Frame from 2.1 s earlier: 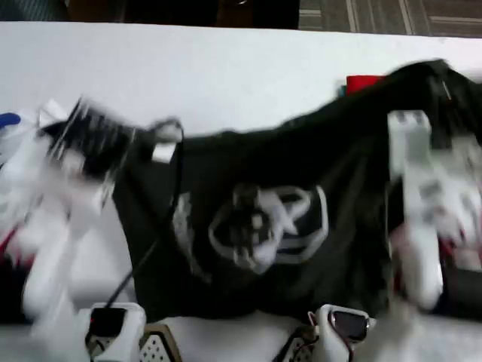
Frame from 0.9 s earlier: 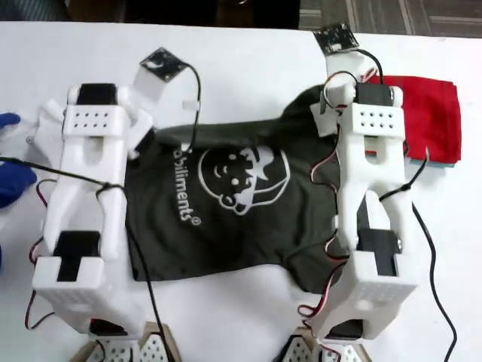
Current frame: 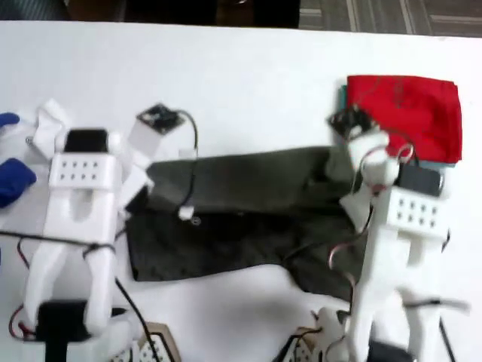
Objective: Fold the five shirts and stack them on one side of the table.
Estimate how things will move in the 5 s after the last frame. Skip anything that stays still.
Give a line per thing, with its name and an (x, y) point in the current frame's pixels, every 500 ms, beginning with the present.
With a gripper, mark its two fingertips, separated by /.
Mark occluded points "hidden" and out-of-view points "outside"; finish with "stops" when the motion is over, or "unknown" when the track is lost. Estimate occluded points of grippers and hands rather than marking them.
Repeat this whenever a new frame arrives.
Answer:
dark olive T-shirt: (252, 214) (251, 220) (251, 220) (251, 220) (247, 219) (240, 216) (235, 205) (234, 201) stops
left gripper: (129, 207)/(133, 209) (133, 233)/(138, 235) (131, 239)/(143, 248) (125, 215)/(143, 229) (126, 194)/(140, 203) (133, 183)/(139, 184) (128, 167)/(134, 169) (122, 187)/(131, 192) (110, 210)/(120, 217) (106, 217)/(116, 225) (111, 222)/(121, 232)
right gripper: (357, 207)/(362, 206) (357, 255)/(362, 254) (348, 263)/(359, 257) (333, 243)/(350, 232) (319, 219)/(334, 210) (310, 200)/(317, 197) (304, 179)/(310, 177) (302, 170)/(314, 165) (301, 211)/(315, 202) (292, 252)/(305, 242) (280, 277)/(290, 263)

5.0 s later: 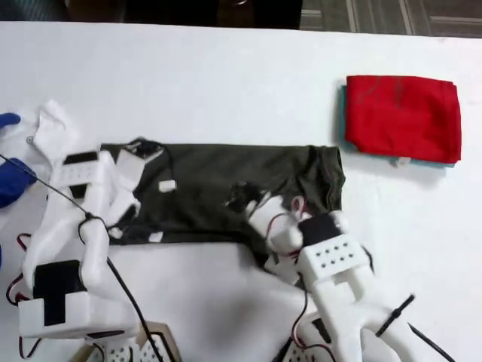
left gripper: (111, 222)/(121, 232) (120, 226)/(125, 229) stops
right gripper: (280, 277)/(290, 263) (278, 287)/(282, 281) (273, 256)/(277, 251) (271, 248)/(276, 241) (267, 261)/(275, 249) (283, 235)/(295, 224) (318, 179)/(333, 173) (322, 174)/(327, 173) (336, 175)/(341, 174) (304, 189)/(318, 179) (282, 280)/(291, 264)

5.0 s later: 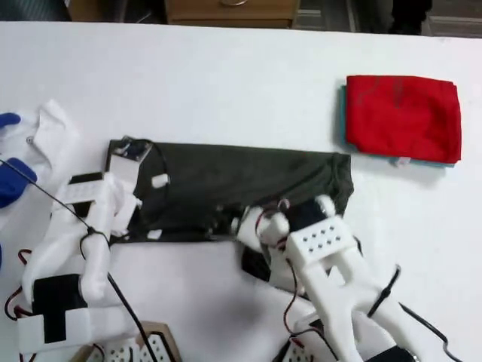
dark olive T-shirt: (236, 204) (236, 204) (234, 203) (232, 201) (229, 198) (224, 190) stops
left gripper: (120, 226)/(125, 229) (120, 226)/(125, 229) (120, 226)/(125, 229) (120, 226)/(125, 229) (120, 226)/(125, 229) (120, 226)/(125, 229) (120, 226)/(125, 229) (120, 226)/(125, 229) (120, 226)/(125, 229) (118, 225)/(125, 231) (95, 194)/(111, 199)
right gripper: (282, 280)/(291, 264) (287, 292)/(293, 280) (289, 279)/(294, 269) (291, 259)/(295, 252) (293, 232)/(296, 227) (295, 176)/(299, 172) (310, 159)/(320, 152) (267, 183)/(279, 173) (238, 213)/(248, 204) (252, 212)/(262, 202) (298, 203)/(312, 193)

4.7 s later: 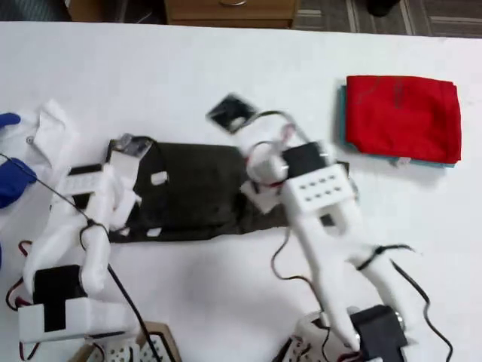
dark olive T-shirt: (224, 192) (221, 192) (221, 192) (214, 192) (198, 193) (184, 194) (212, 193) (228, 190) (235, 189) stops
left gripper: (117, 225)/(125, 232) (81, 173)/(102, 176) (95, 183)/(113, 182) (97, 186)/(109, 185) (86, 186)/(91, 185) (85, 180)/(90, 179) (187, 160)/(192, 164) (243, 161)/(250, 169) (259, 168)/(266, 177) (248, 179)/(255, 187) (246, 182)/(253, 189)
right gripper: (262, 205)/(274, 194) (322, 202)/(337, 193) (329, 224)/(344, 215) (330, 242)/(346, 234) (330, 256)/(345, 249) (336, 261)/(351, 258) (337, 266)/(352, 263) stops

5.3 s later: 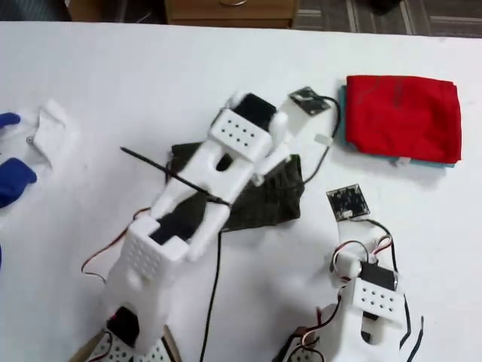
left gripper: (253, 175)/(260, 183) (248, 172)/(254, 178) (259, 156)/(265, 161) (258, 176)/(264, 181) (290, 197)/(295, 202) (291, 185)/(296, 191) (285, 188)/(289, 193) (287, 181)/(292, 187) (230, 167)/(237, 172) (195, 168)/(203, 172) (190, 169)/(197, 173)
right gripper: (337, 266)/(352, 263) (337, 266)/(352, 263) (337, 266)/(352, 263) (344, 267)/(359, 266) (368, 273)/(383, 276) (376, 278)/(391, 281) (376, 278)/(391, 281) (376, 278)/(391, 281) (351, 265)/(366, 263) (308, 256)/(322, 248) (287, 247)/(300, 237)

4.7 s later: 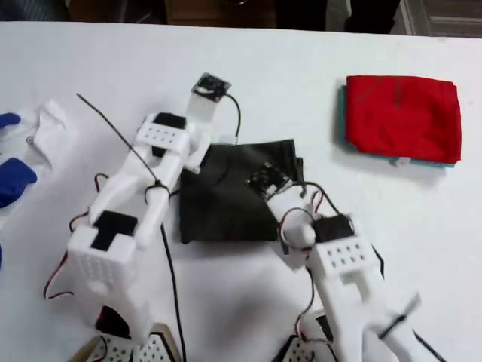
dark olive T-shirt: (241, 192) (241, 192) (241, 193) (241, 193) (241, 193) (247, 190) (275, 174) (303, 159) (334, 142) (377, 122) (400, 113)
left gripper: (190, 168)/(197, 172) (190, 169)/(197, 173) (183, 167)/(191, 171) (171, 164)/(181, 168) (141, 161)/(156, 165) (104, 174)/(120, 175) (99, 184)/(115, 186) (94, 194)/(110, 196) (87, 203)/(104, 204) (76, 207)/(92, 206) (71, 209)/(87, 207)
right gripper: (289, 256)/(303, 246) (285, 241)/(298, 231) (279, 234)/(291, 225) (275, 227)/(287, 218) (276, 209)/(293, 200) (275, 185)/(293, 178) (304, 163)/(317, 158) (332, 141)/(341, 138) (365, 121)/(370, 120) (414, 114)/(419, 113) (439, 113)/(445, 112)

